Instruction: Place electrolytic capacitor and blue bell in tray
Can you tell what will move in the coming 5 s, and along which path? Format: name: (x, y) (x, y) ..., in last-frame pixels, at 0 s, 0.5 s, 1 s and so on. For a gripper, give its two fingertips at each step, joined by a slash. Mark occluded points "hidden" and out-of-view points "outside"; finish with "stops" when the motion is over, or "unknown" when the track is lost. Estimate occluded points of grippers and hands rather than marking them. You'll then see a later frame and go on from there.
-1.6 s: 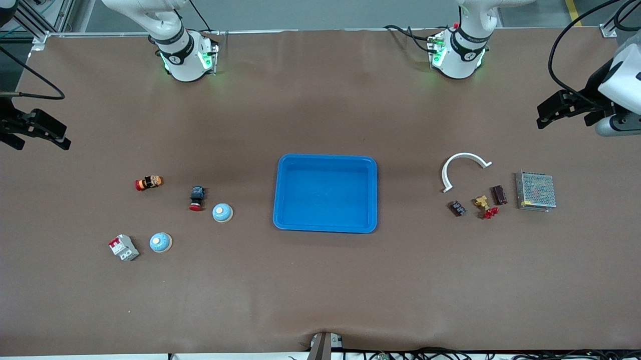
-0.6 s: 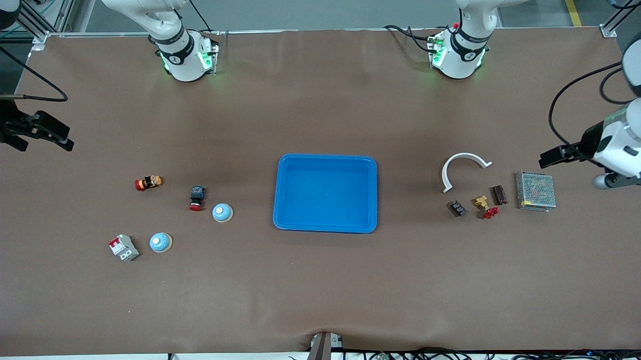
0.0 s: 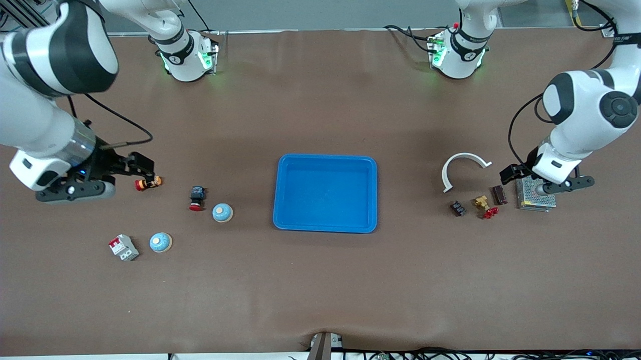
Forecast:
dark brown electrolytic capacitor: (499, 195) (499, 195) (499, 195) (500, 195) (503, 197) (461, 192) (416, 187) (374, 182) (359, 181) stops
robot's left gripper: (504, 182)/(532, 177) (503, 189)/(523, 185) (496, 194)/(512, 191) (492, 194)/(506, 191) (498, 196)/(507, 195) (484, 196)/(493, 193) (411, 186)/(419, 182) (374, 182)/(381, 176) (355, 178)/(360, 172) (351, 182)/(360, 171) (369, 204)/(388, 183)
robot's right gripper: (117, 183)/(153, 178) (152, 196)/(186, 194) (171, 212)/(203, 211) (199, 217)/(229, 214) (201, 215)/(229, 209) (199, 220)/(226, 210) (199, 219)/(224, 208) (202, 216)/(227, 204) (209, 216)/(233, 205) stops

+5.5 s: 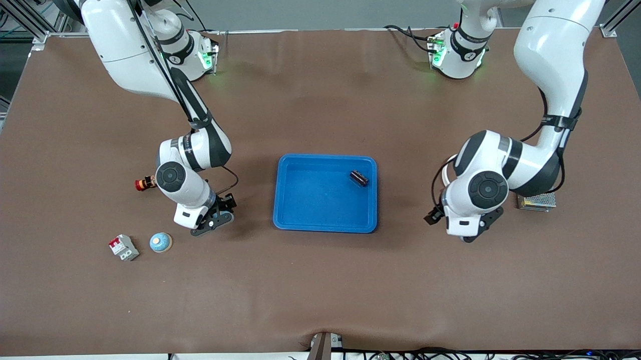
light blue bell: (222, 212) (234, 207) (247, 202) (286, 179) (302, 172) (303, 176) stops
small black electrolytic capacitor: hidden hidden (457, 208) (457, 208) (455, 209) (441, 210) (413, 207) (387, 207) (360, 207) stops
robot's left gripper: (430, 215)/(451, 195) (451, 218)/(471, 199) (456, 214)/(470, 200) (454, 213)/(466, 202) (456, 214)/(462, 208) (442, 213)/(449, 207) (410, 208)/(416, 200) (375, 204)/(381, 197) (358, 205)/(364, 198) (356, 209)/(363, 201) (352, 222)/(369, 201)
robot's right gripper: (213, 218)/(230, 211) (214, 218)/(231, 211) (238, 204)/(256, 200) (274, 182)/(292, 181) (290, 173)/(308, 172) (293, 177)/(310, 177) (294, 177)/(313, 177) (292, 178)/(317, 177) (254, 191)/(283, 187) (205, 211)/(235, 199) (162, 228)/(188, 209)

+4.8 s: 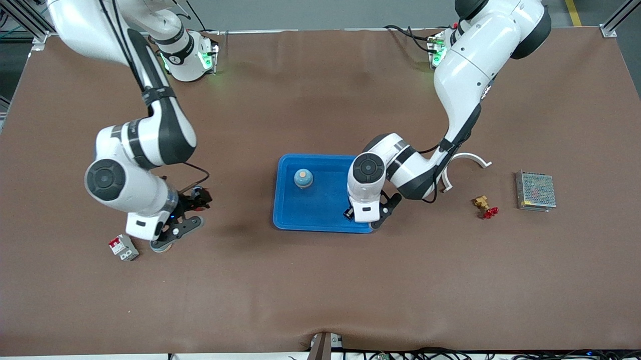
robot's left gripper: (353, 215)/(365, 200) (363, 226)/(381, 204) (415, 225)/(441, 205) (477, 204)/(511, 189) (512, 176)/(552, 167) (545, 142)/(588, 137) (550, 133)/(593, 127) (555, 123)/(599, 117) stops
robot's right gripper: (179, 222)/(206, 206) (148, 238)/(172, 215) (139, 250)/(160, 227) (140, 255)/(160, 231) (144, 255)/(163, 232) (148, 252)/(166, 230) (150, 253)/(168, 231) (151, 253)/(169, 231) (152, 252)/(169, 232) (155, 250)/(169, 235) (158, 249)/(172, 234)

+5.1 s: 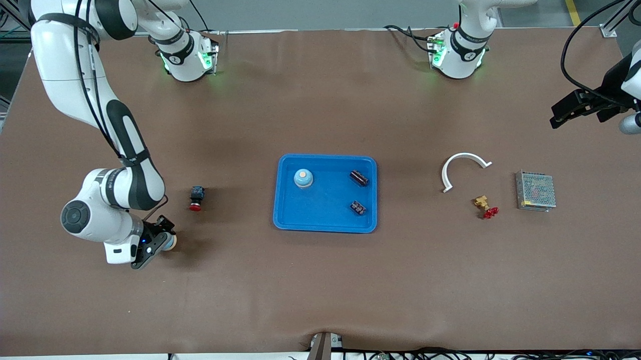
light blue bell: (166, 240) (197, 228) (227, 217) (257, 209) (289, 202) (298, 201) (302, 202) stops
robot's right gripper: (158, 248)/(172, 234) (168, 242)/(186, 230) (210, 222)/(231, 216) (246, 209)/(267, 209) (282, 199)/(303, 201) (289, 200)/(309, 201) (292, 201)/(311, 203) (295, 203)/(313, 205) (297, 204)/(315, 205) (295, 204)/(317, 205) (290, 200)/(317, 202)

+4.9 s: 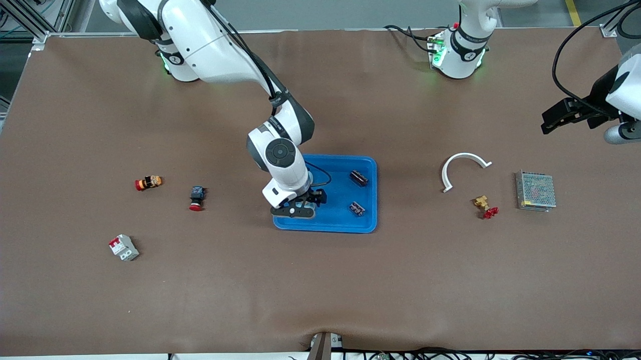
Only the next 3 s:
robot's right gripper: (292, 202)/(318, 204) (263, 180)/(294, 180) (214, 156)/(248, 153) (158, 145)/(194, 139) (100, 138)/(137, 134) (56, 134)/(94, 135) (39, 141)/(78, 142)

